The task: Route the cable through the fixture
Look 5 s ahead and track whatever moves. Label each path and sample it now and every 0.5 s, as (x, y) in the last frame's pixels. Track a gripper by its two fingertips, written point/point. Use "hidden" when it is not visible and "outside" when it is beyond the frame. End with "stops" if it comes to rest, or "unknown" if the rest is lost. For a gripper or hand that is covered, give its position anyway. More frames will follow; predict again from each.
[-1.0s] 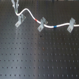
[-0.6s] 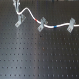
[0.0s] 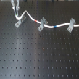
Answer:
robot gripper: (16, 16)/(17, 16) (19, 14)/(20, 14) (23, 11)/(25, 11) (22, 12)/(24, 12) (19, 16)/(20, 15) (19, 16)/(20, 15) (20, 14)/(21, 13) (20, 13)/(21, 13) (18, 10)/(19, 9) (16, 7)/(18, 6) outside

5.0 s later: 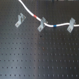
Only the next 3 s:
white cable with colored tape: (45, 24) (44, 24) (44, 24) (41, 24) (41, 23) stops
robot gripper: outside outside outside (26, 2)/(28, 2) (24, 2)/(25, 2) (21, 2)/(23, 2) (19, 1)/(20, 1)

